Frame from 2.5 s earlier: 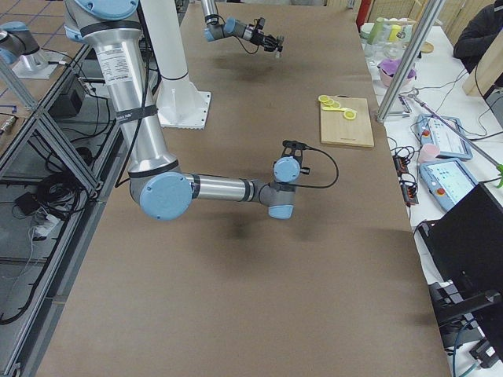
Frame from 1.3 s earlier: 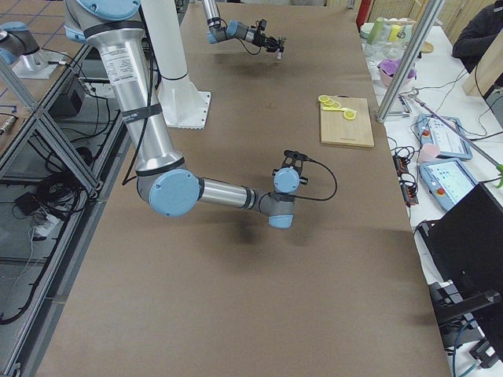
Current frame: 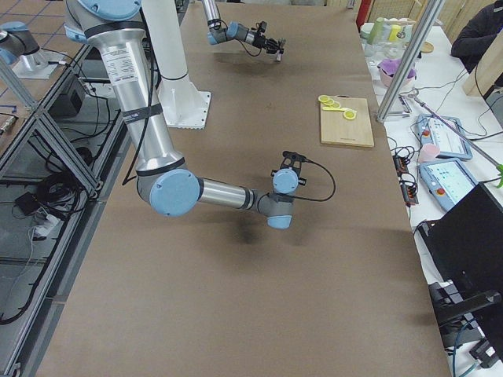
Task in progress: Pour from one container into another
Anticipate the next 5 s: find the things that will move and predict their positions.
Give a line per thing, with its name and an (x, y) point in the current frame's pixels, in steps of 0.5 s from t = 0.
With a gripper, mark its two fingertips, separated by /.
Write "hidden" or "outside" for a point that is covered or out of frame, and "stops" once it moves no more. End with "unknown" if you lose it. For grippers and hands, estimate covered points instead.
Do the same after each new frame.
robot's left gripper: (283, 51)/(283, 53) (283, 51)/(283, 53) (283, 51)/(283, 52) (283, 51)/(283, 53) (283, 50)/(283, 53) (283, 49)/(282, 54) (283, 48)/(282, 54) (282, 47)/(281, 54) (278, 49)/(276, 56) (273, 47)/(270, 54) (266, 42)/(262, 48)
robot's right gripper: (285, 175)/(295, 178) (283, 174)/(297, 178) (280, 173)/(300, 179) (282, 171)/(302, 176) (286, 168)/(306, 173) (298, 161)/(319, 170) (322, 164)/(342, 177) (355, 192)/(372, 210) (353, 211)/(363, 233) (335, 202)/(336, 227) (308, 198)/(302, 222)

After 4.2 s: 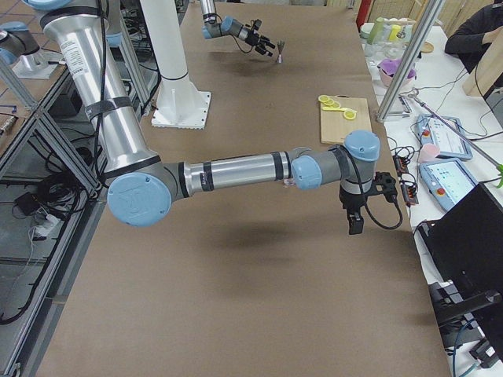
robot's left gripper: (276, 49)/(273, 56) (271, 46)/(268, 53) (263, 40)/(259, 45) (255, 34)/(252, 37) (254, 30)/(253, 33) (257, 28)/(259, 31) (257, 28)/(259, 32) (262, 23)/(263, 29) (269, 16)/(268, 23) (274, 6)/(273, 12) outside/(269, 5)
robot's right gripper: (347, 211)/(355, 234) (326, 197)/(323, 221) (301, 207)/(292, 231) (292, 227)/(280, 251) (290, 227)/(279, 252) (285, 228)/(282, 255) stops

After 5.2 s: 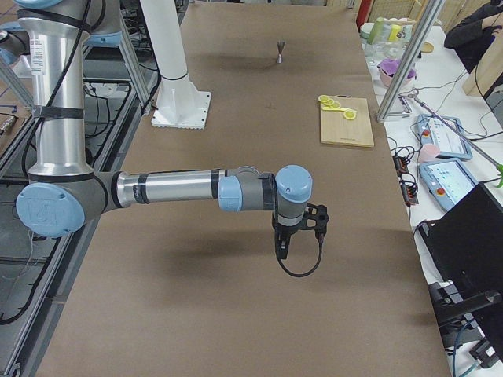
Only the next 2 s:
robot's left gripper: outside/(267, 3) outside/(265, 0) outside outside outside

